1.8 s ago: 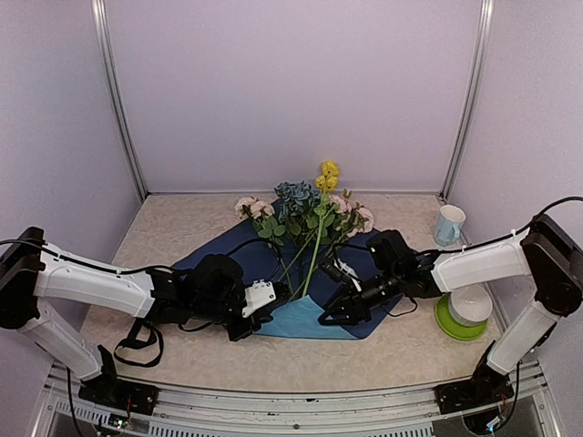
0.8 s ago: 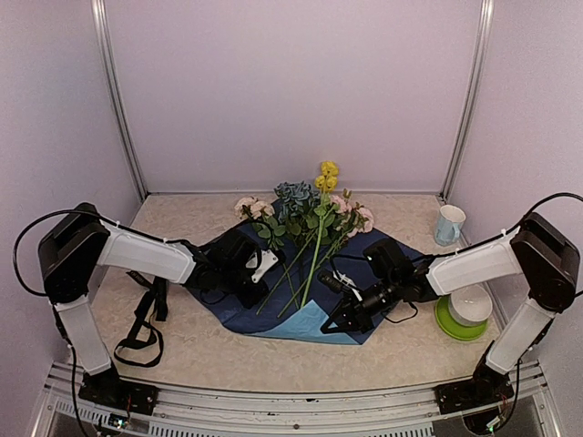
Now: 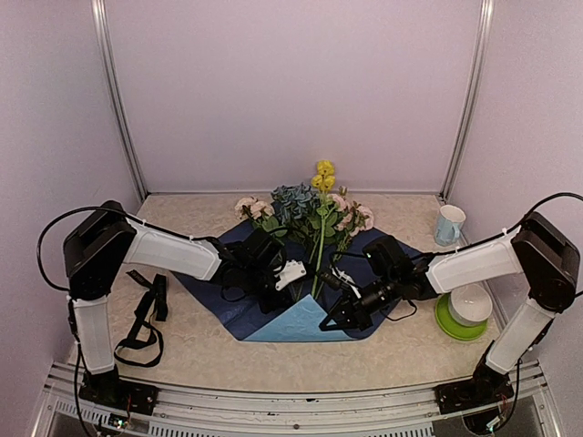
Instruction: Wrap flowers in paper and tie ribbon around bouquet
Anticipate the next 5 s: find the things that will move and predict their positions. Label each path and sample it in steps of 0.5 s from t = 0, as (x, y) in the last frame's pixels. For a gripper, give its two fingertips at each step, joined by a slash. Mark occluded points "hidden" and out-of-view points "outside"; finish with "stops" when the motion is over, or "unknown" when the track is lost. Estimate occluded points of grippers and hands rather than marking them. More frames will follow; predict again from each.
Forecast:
robot's left gripper: (290, 300)/(292, 306) (255, 273)/(265, 286) (269, 281)/(278, 296) (268, 307)/(275, 320) (267, 308)/(275, 320) (265, 312)/(272, 324) (260, 314)/(268, 325) (259, 315)/(267, 326) (245, 317)/(256, 326) (216, 323)/(229, 331) (264, 293)/(277, 304)
robot's right gripper: (321, 328)/(321, 328) (317, 305)/(317, 305) (311, 290)/(311, 290) (314, 289)/(315, 289) (334, 266)/(343, 261) (328, 324)/(329, 324) (367, 321)/(370, 321) (329, 293)/(334, 292) (344, 320)/(348, 319) (346, 321)/(350, 320) (349, 322)/(354, 320)

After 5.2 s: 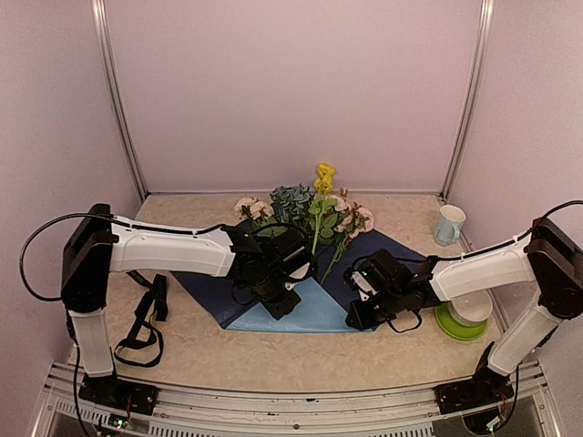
blue wrapping paper: (300, 275) (299, 274) (299, 274) (299, 274) (299, 274) (297, 274) (292, 273) (284, 270) (274, 265) (266, 262) (261, 263)
pink rose stem: (348, 229) (348, 229) (348, 229) (348, 229) (348, 229) (348, 229) (348, 229) (345, 229) (340, 228) (334, 228) (331, 228)
robot's left gripper: (278, 298)/(290, 312) (281, 305)/(291, 319) (281, 305)/(291, 320) (282, 305)/(292, 320) (282, 306)/(292, 320) (280, 309)/(289, 324) (298, 298)/(308, 314) (295, 296)/(305, 308) (291, 295)/(300, 303) (282, 276)/(293, 283) (273, 245)/(281, 249)
robot's right gripper: (347, 322)/(353, 321) (365, 303)/(376, 301) (361, 268)/(390, 277) (338, 319)/(368, 333) (346, 321)/(363, 333) (355, 325)/(357, 326) (352, 317)/(352, 317) (319, 291)/(319, 291) (291, 286)/(291, 286) (287, 296)/(287, 296) (279, 304)/(279, 304)

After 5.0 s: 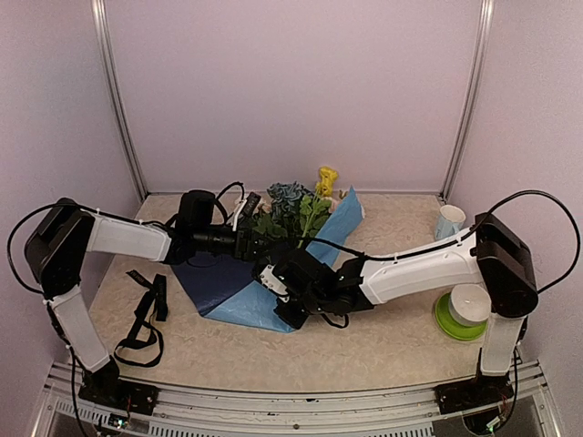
blue hydrangea stem: (288, 218) (288, 218) (288, 218) (288, 218) (287, 218) (282, 219) (280, 219) (277, 219) (276, 219) (275, 221) (278, 224)
pink rose stem: (331, 228) (331, 228) (331, 228) (331, 228) (330, 227) (328, 227) (323, 226) (319, 226) (318, 226) (316, 226) (321, 229)
robot's left gripper: (273, 245)/(281, 249) (308, 229)/(319, 241) (308, 246)/(319, 260) (322, 211)/(341, 230) (315, 239)/(322, 244) (290, 235)/(290, 235) (274, 245)/(274, 245) (271, 252)/(271, 252) (272, 257)/(272, 257) (270, 261)/(270, 261) (281, 269)/(281, 269)
robot's right gripper: (279, 304)/(279, 304) (280, 307)/(281, 307) (281, 308)/(281, 308) (281, 308)/(281, 308) (281, 308)/(281, 308) (280, 305)/(280, 305) (276, 323)/(289, 296) (306, 275)/(328, 280) (326, 256)/(341, 266) (317, 256)/(320, 259) (331, 262)/(331, 262)

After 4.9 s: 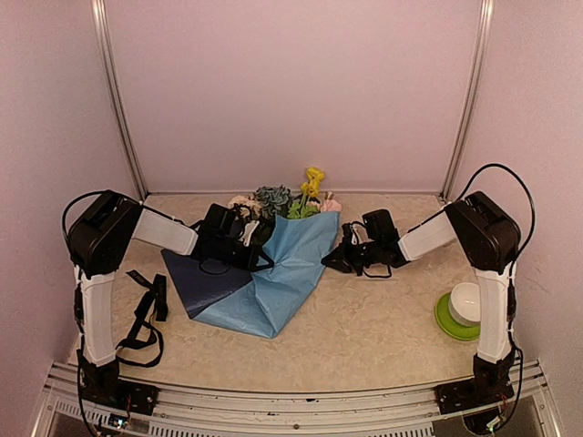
blue wrapping paper: (253, 269) (272, 280) (263, 280) stops
yellow flower stem: (298, 228) (311, 232) (307, 232) stops
blue hydrangea stem: (275, 223) (288, 227) (282, 228) stops
pale peach rose stem: (254, 227) (262, 236) (256, 235) (254, 235) (251, 234) stops
pink rose stem: (317, 229) (332, 230) (326, 231) stops
robot's left gripper: (273, 265)/(273, 265) (295, 267)/(295, 267) (287, 272)/(287, 272) (286, 271)/(286, 271) (280, 256)/(286, 256) (279, 256)/(279, 256) stops
robot's right gripper: (324, 261)/(324, 261) (347, 259)/(351, 261) (315, 257)/(324, 256) (288, 334)/(293, 332) (288, 336)/(293, 334) (278, 359)/(281, 353) (277, 331)/(278, 330) (301, 364)/(302, 364) (297, 341)/(297, 340) (318, 354)/(318, 353) (319, 314)/(327, 313)

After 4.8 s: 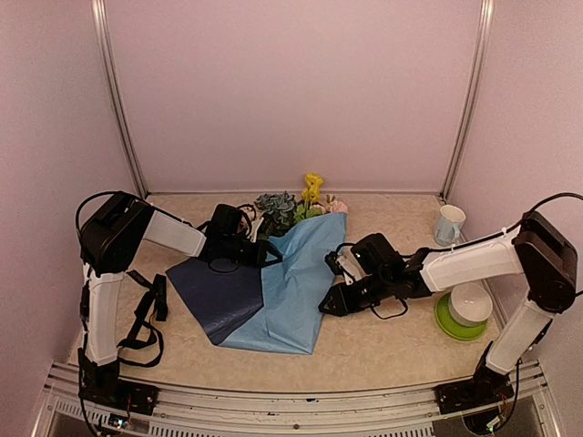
robot's left gripper: (280, 259)/(280, 259) (280, 260)/(280, 260) (273, 255)/(278, 255) (232, 216)/(243, 216) (266, 325)/(272, 329) (238, 349)/(244, 351) (203, 355)/(222, 357) (171, 312)/(190, 299) (192, 328)/(208, 314) (197, 314)/(203, 308) (207, 296)/(207, 296)
robot's right gripper: (319, 310)/(327, 309) (304, 289)/(311, 288) (307, 302)/(313, 301) (306, 302)/(313, 301) (301, 306)/(308, 304) (299, 307)/(306, 305) (298, 308)/(306, 306) (298, 313)/(305, 310) (299, 316)/(306, 312) (297, 317)/(305, 314) (291, 317)/(299, 312)

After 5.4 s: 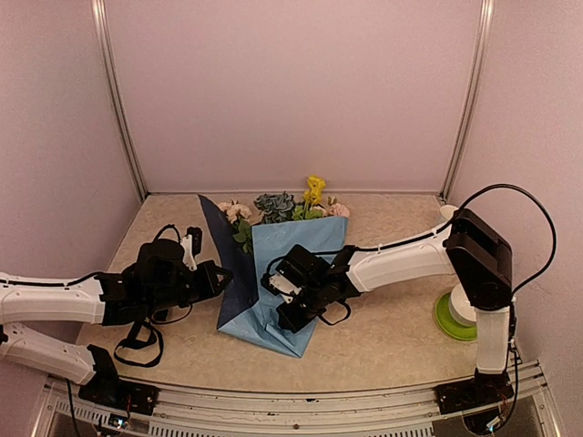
blue wrapping paper: (275, 277) (284, 276) (279, 278) (264, 282) (259, 283) (259, 283) (259, 283) (260, 283) (260, 283) (260, 281) (276, 273)
robot's left gripper: (231, 274)/(231, 274) (263, 269)/(263, 269) (215, 288)/(225, 285) (213, 335)/(237, 332) (235, 351)/(260, 351) (226, 353)/(249, 337) (242, 368)/(258, 344) (248, 362)/(259, 341) (234, 351)/(240, 340) (236, 332)/(236, 332) (263, 310)/(263, 310)
robot's right gripper: (281, 326)/(283, 324) (281, 326)/(283, 325) (281, 326)/(284, 325) (281, 326)/(284, 325) (279, 328)/(282, 326) (277, 330)/(280, 329) (274, 333)/(277, 332) (273, 340)/(276, 339) stops

